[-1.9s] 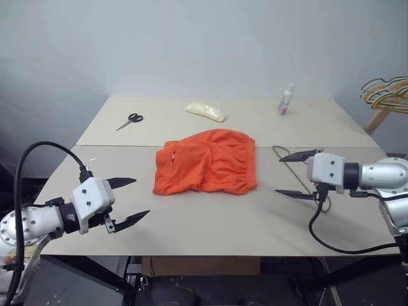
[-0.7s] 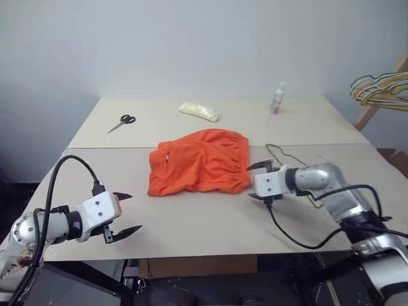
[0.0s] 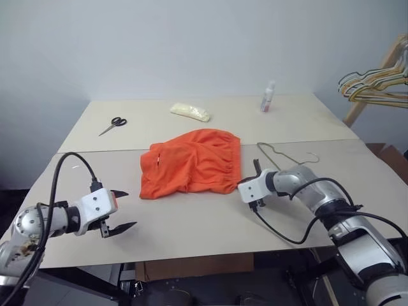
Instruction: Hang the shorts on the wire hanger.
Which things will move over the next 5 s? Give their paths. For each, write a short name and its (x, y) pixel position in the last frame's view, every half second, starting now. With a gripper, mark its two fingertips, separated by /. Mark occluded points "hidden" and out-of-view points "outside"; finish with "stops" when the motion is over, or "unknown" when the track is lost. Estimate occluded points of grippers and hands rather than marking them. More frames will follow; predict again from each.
orange shorts: (193, 164) (191, 164) (191, 164) (187, 165) (187, 186) (187, 202) (186, 215) (186, 220) stops
green wire hanger: (290, 168) (288, 168) (288, 168) (283, 166) (283, 167) (284, 167) (285, 168) (284, 167) (282, 167) stops
left gripper: (129, 194)/(138, 222) (143, 181)/(146, 208) (150, 184)/(148, 200) (144, 188)/(144, 194) (135, 236)/(136, 240) (136, 249)/(136, 267) (141, 250)/(138, 285) (149, 227)/(147, 267) (162, 209)/(162, 245) (174, 191)/(178, 223) (180, 182)/(187, 213)
right gripper: (237, 184)/(240, 188) (235, 182)/(237, 186) (233, 182)/(236, 186) (232, 182)/(235, 186) (245, 198)/(247, 201) (253, 200)/(258, 212) (260, 198)/(267, 219) (273, 183)/(274, 204) (275, 185)/(278, 197) (277, 186)/(281, 190) (283, 183)/(285, 185)

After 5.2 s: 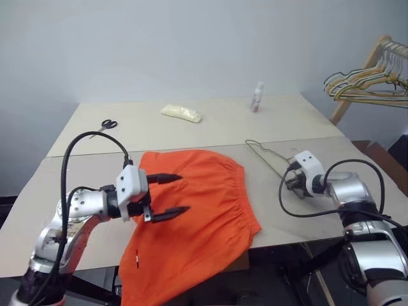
green wire hanger: (279, 164) (239, 103) (209, 99) (205, 104) (184, 91) (175, 88) (175, 87) (177, 91) (178, 98) (237, 96) (278, 169)
left gripper: (183, 177)/(191, 207) (200, 128)/(221, 137) (186, 105)/(205, 101) (196, 99)/(198, 99) (173, 90)/(176, 91) (158, 87)/(162, 89) (156, 86)/(159, 88) (157, 89)/(160, 91) (158, 92)/(161, 94) (173, 166)/(186, 185) (164, 177)/(173, 206)
right gripper: (284, 182)/(286, 184) (252, 143)/(251, 146) (225, 145)/(223, 148) (222, 149)/(220, 152) (240, 148)/(230, 169) (231, 156)/(229, 173) (212, 160)/(214, 173) (205, 163)/(205, 172) (203, 166)/(202, 169) (242, 157)/(242, 159) (292, 211)/(292, 214)

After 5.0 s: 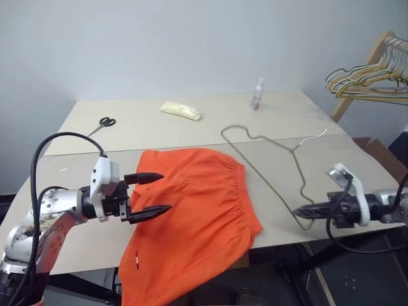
orange shorts: (184, 220) (184, 220) (184, 220) (184, 220) (183, 219) (184, 217) (189, 212) (190, 203) (178, 206) (173, 209) (172, 210)
green wire hanger: (278, 169) (294, 200) (298, 206) (287, 204) (270, 196) (257, 187) (250, 168) (242, 143) (218, 142) (207, 144) (202, 144)
left gripper: (164, 177)/(173, 206) (172, 181)/(178, 214) (173, 185)/(179, 218) (174, 187)/(180, 220) (176, 189)/(182, 222) (177, 193)/(185, 225) (177, 180)/(185, 213) (172, 113)/(184, 148) (182, 110)/(180, 141) (182, 125)/(179, 146) (177, 136)/(179, 142)
right gripper: (292, 211)/(292, 214) (312, 236)/(312, 238) (317, 240)/(317, 243) (307, 239)/(307, 241) (289, 229)/(289, 232) (276, 218)/(276, 220) (269, 199)/(269, 202) (269, 180)/(269, 182) (247, 170)/(247, 173) (239, 170)/(239, 173) (241, 170)/(240, 174)

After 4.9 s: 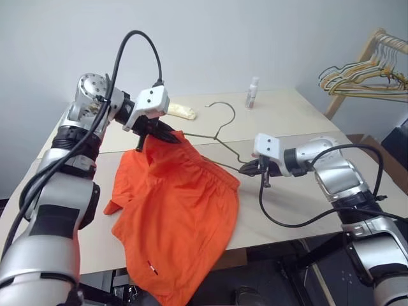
orange shorts: (173, 209) (166, 211) (159, 213) (160, 212) (162, 213) (181, 206) (191, 200) (201, 189) (204, 191) (203, 194) (200, 195)
green wire hanger: (204, 144) (196, 142) (191, 139) (189, 138) (180, 140) (186, 145) (192, 144) (202, 135) (208, 131) (203, 140) (201, 142)
left gripper: (178, 136)/(180, 142) (170, 136)/(172, 142) (163, 135)/(165, 141) (161, 135)/(164, 140) (153, 137)/(156, 144) (153, 138)/(156, 146) (160, 137)/(164, 144) (168, 129)/(171, 136) (172, 129)/(175, 136) (167, 136)/(170, 143) (165, 137)/(168, 144)
right gripper: (238, 170)/(238, 172) (250, 172)/(244, 182) (247, 179)/(237, 193) (222, 188)/(215, 194) (225, 185)/(224, 187) (248, 175)/(247, 178) (255, 160)/(255, 163) (252, 134)/(252, 138) (246, 130)/(245, 147) (261, 127)/(256, 142) (257, 151)/(255, 159)

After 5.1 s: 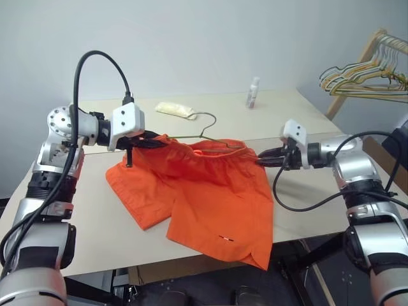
orange shorts: (200, 195) (202, 191) (207, 184) (209, 184) (209, 186) (208, 187) (209, 187) (226, 181) (273, 173) (335, 173) (366, 171)
green wire hanger: (200, 143) (200, 145) (202, 146) (205, 142) (205, 143) (205, 143) (206, 139) (232, 126) (302, 111) (384, 121) hidden
left gripper: (165, 138)/(168, 145) (165, 140)/(168, 147) (167, 143)/(170, 150) (170, 141)/(173, 148) (170, 141)/(173, 149) (170, 141)/(173, 149) (170, 136)/(173, 149) (169, 121)/(174, 144) (169, 101)/(183, 130) (183, 93)/(201, 122) (197, 104)/(213, 132)
right gripper: (256, 156)/(254, 162) (255, 147)/(254, 151) (252, 131)/(252, 135) (251, 135)/(250, 143) (250, 136)/(249, 155) (247, 138)/(246, 157) (246, 146)/(245, 152) (269, 142)/(267, 147) (326, 140)/(325, 143) (388, 152)/(388, 156) outside

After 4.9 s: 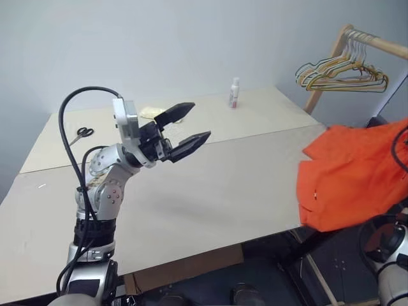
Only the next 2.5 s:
orange shorts: (363, 171) (376, 172) (372, 179) (372, 181) (372, 183) (379, 196)
left gripper: (196, 103)/(211, 132) (203, 106)/(219, 134) (206, 110)/(221, 138) (204, 109)/(220, 138) (185, 119)/(203, 144) (149, 143)/(168, 165)

